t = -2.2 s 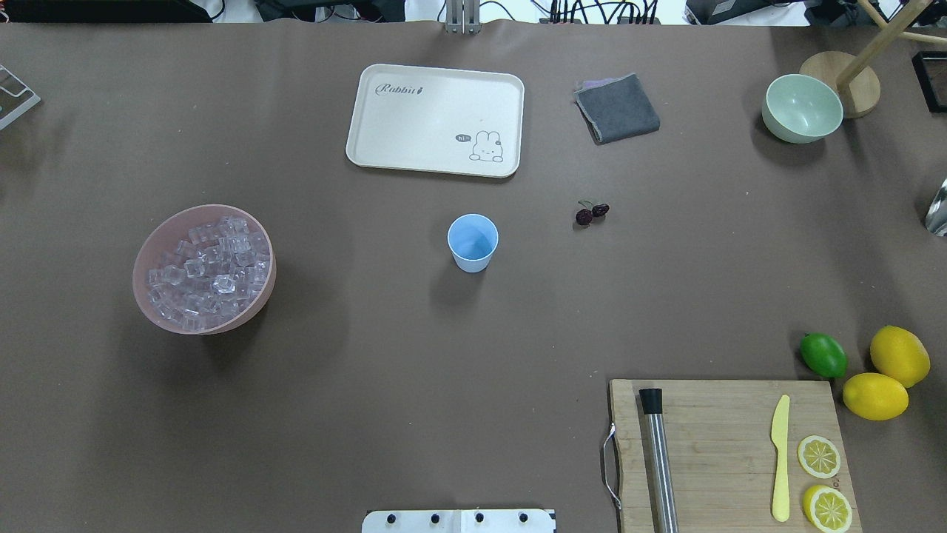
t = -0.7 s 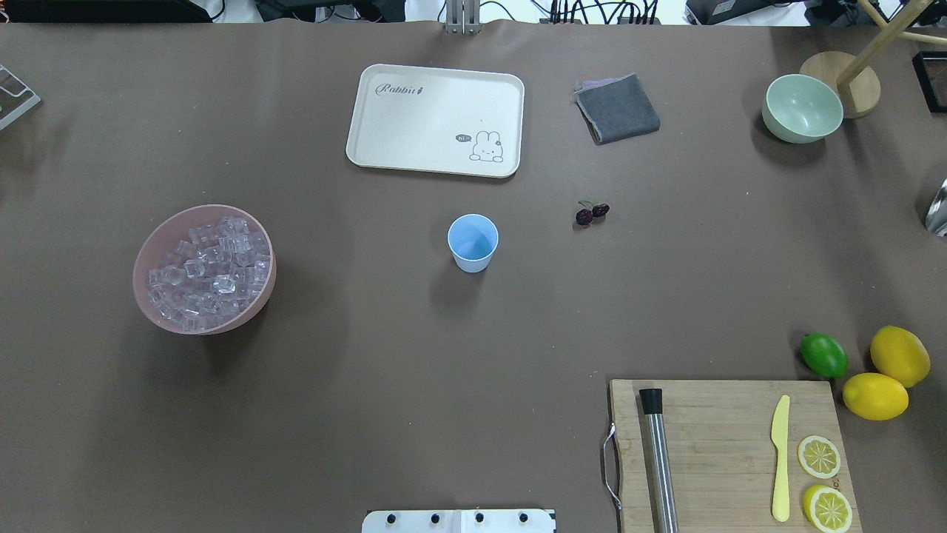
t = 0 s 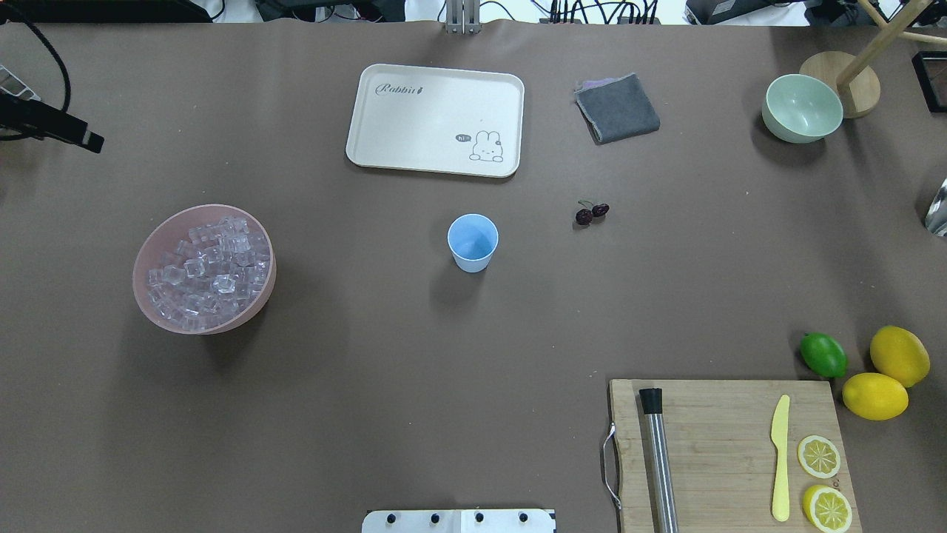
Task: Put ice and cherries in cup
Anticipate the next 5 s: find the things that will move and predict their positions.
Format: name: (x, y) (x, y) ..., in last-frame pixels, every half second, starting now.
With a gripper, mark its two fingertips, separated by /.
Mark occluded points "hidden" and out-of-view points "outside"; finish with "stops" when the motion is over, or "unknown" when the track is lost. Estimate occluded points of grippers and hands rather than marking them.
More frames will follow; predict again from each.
robot's left gripper: (83, 154)/(137, 165) (140, 212)/(196, 222) (168, 246)/(222, 257) (174, 259)/(229, 270) (182, 259)/(235, 271) (193, 259)/(236, 269) (204, 261)/(233, 267) (208, 262)/(230, 266) (193, 258)/(240, 269) (192, 267)/(243, 279) (195, 274)/(244, 285)

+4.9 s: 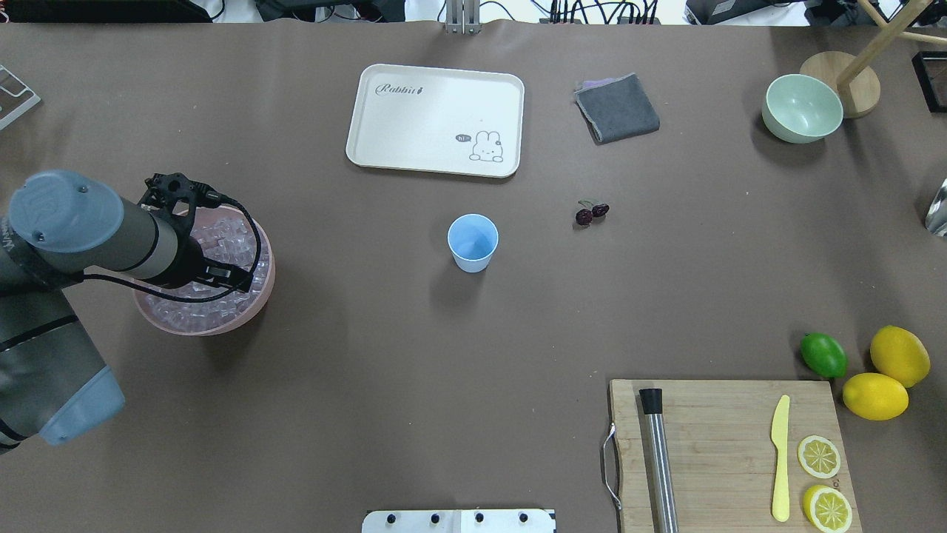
clear ice cube: (229, 287) (228, 287) (225, 286) (222, 283) (233, 268) (315, 205) (459, 164) (480, 181) (472, 191) (473, 201) (475, 211)
robot's left gripper: (194, 273)/(244, 285) (202, 275)/(240, 284) (208, 275)/(238, 282) (216, 274)/(230, 277) (217, 262)/(232, 266) (335, 178)/(350, 181) (463, 154)/(478, 154) (470, 174)/(485, 175) (468, 199)/(483, 200) stops

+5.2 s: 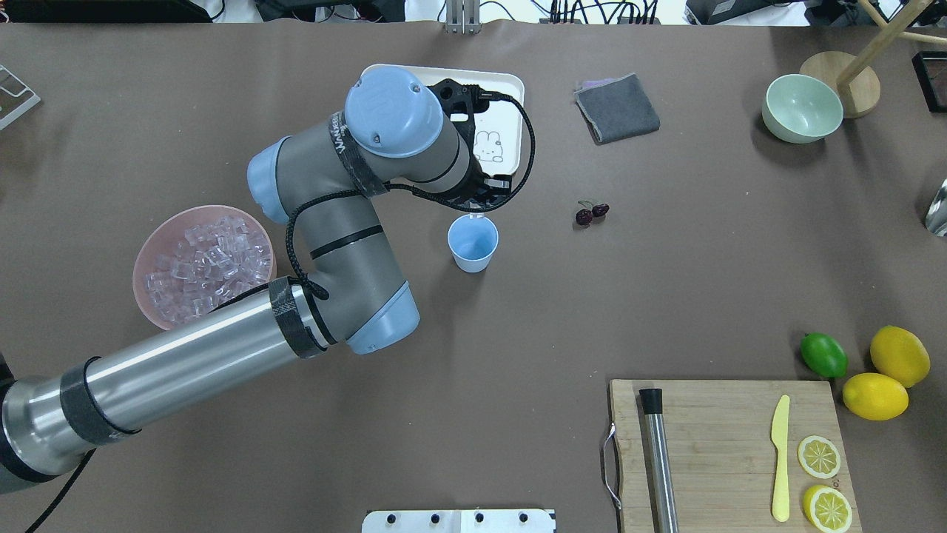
clear ice cube: (475, 215) (473, 229) (471, 243) (469, 253) stops
clear ice cube: (243, 255) (243, 255) (243, 255) (243, 255) (244, 255) (250, 256) (250, 253) (244, 246) (238, 239) (282, 234) (372, 232)
robot's left gripper: (468, 200)/(484, 200) (426, 186)/(482, 187) (246, 176)/(300, 177) (179, 212)/(232, 216) (185, 229)/(238, 236) (206, 241)/(257, 251) (214, 243)/(257, 252) (218, 249)/(242, 254) (212, 234)/(238, 239) (278, 153)/(307, 157) (426, 150)/(456, 152)

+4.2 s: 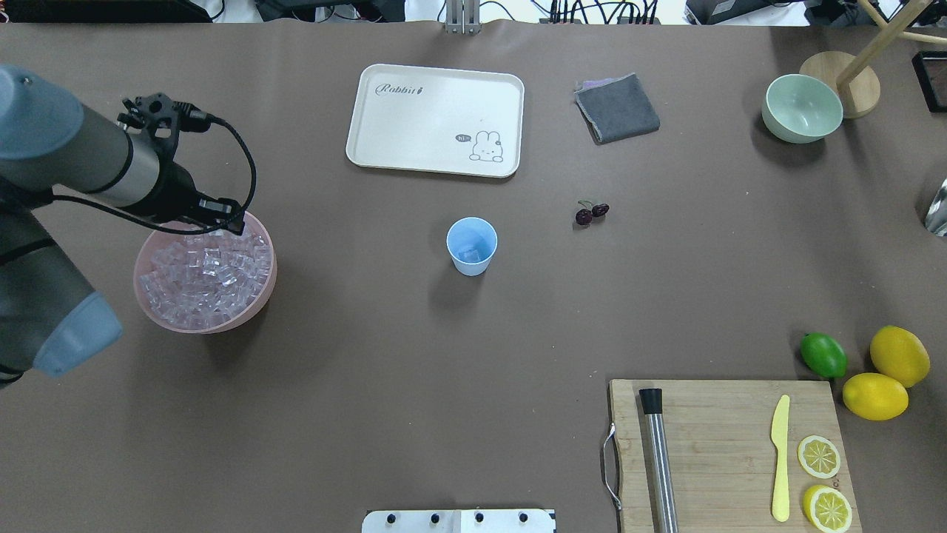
clear ice cube: (235, 235) (326, 233) (416, 231) (480, 231) (475, 238) (474, 244) stops
robot's left gripper: (230, 198)/(257, 202) (341, 126)/(371, 129) (463, 190)/(492, 193) (462, 208)/(490, 213) (450, 215)/(477, 221) (452, 223)/(479, 229) (427, 199)/(484, 210) (296, 134)/(353, 144) (195, 112)/(252, 122) (182, 103)/(241, 113) (189, 101)/(247, 111)
robot's right gripper: outside outside outside outside outside outside outside (789, 115)/(846, 121) (607, 176)/(664, 182) (567, 195)/(619, 197) (559, 204)/(607, 203)

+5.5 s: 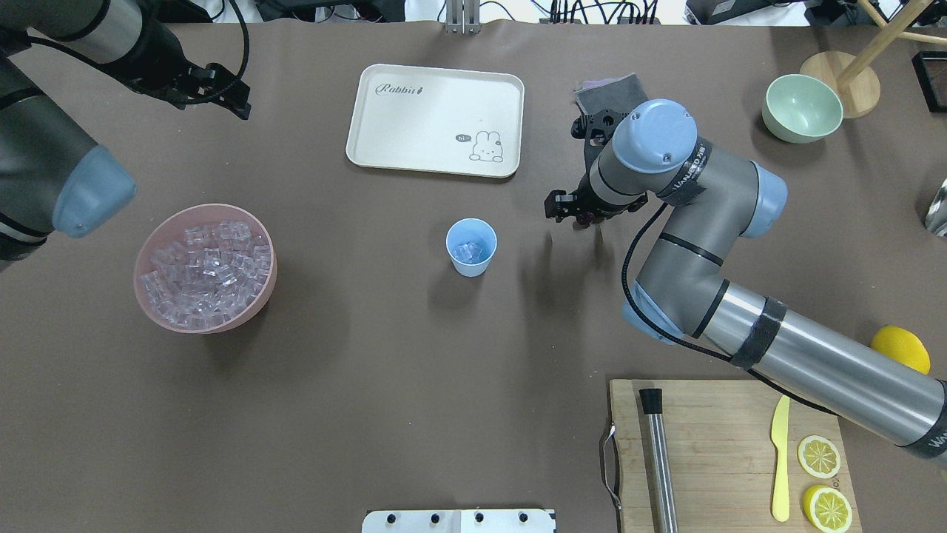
pair of dark cherries: (592, 213) (592, 213) (589, 218) (587, 216) (581, 205) (543, 178) (495, 186) (481, 211) (468, 236) (468, 241) (469, 247)
robot's left gripper: (187, 103)/(245, 113) (191, 104)/(249, 115) (194, 105)/(252, 116) (193, 107)/(251, 118) (193, 107)/(250, 118) (193, 107)/(251, 117) (192, 107)/(250, 118) (192, 107)/(250, 118) (192, 106)/(250, 118) (184, 103)/(242, 114) (63, 50)/(126, 69)
robot's right gripper: (558, 217)/(604, 214) (567, 221)/(597, 219) (567, 223)/(595, 220) (574, 222)/(583, 221) (574, 206)/(579, 205) (532, 173)/(538, 174) (463, 193)/(470, 193) (453, 220)/(459, 221) (454, 232)/(468, 232) (458, 215)/(508, 216) (617, 93)/(675, 93)

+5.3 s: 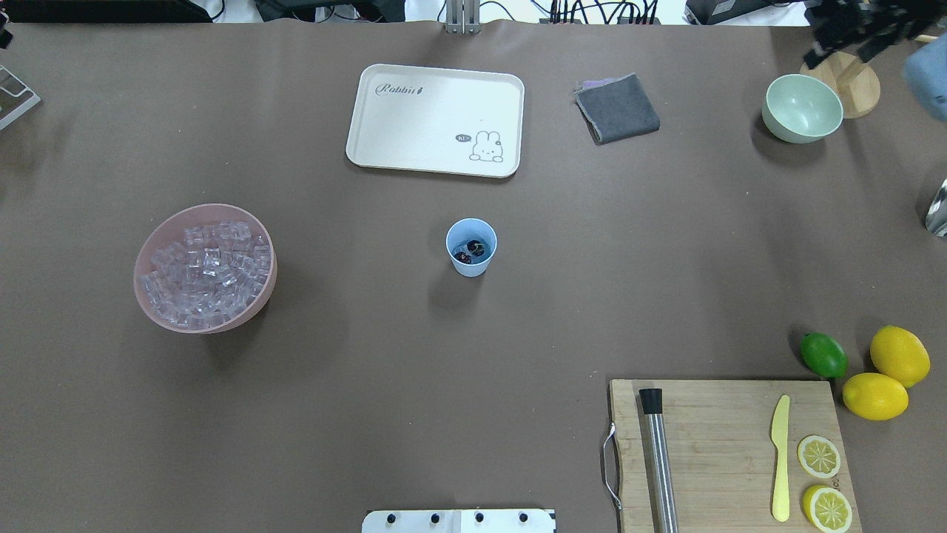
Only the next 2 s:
robot's right gripper: (809, 67)/(859, 60) outside outside stops

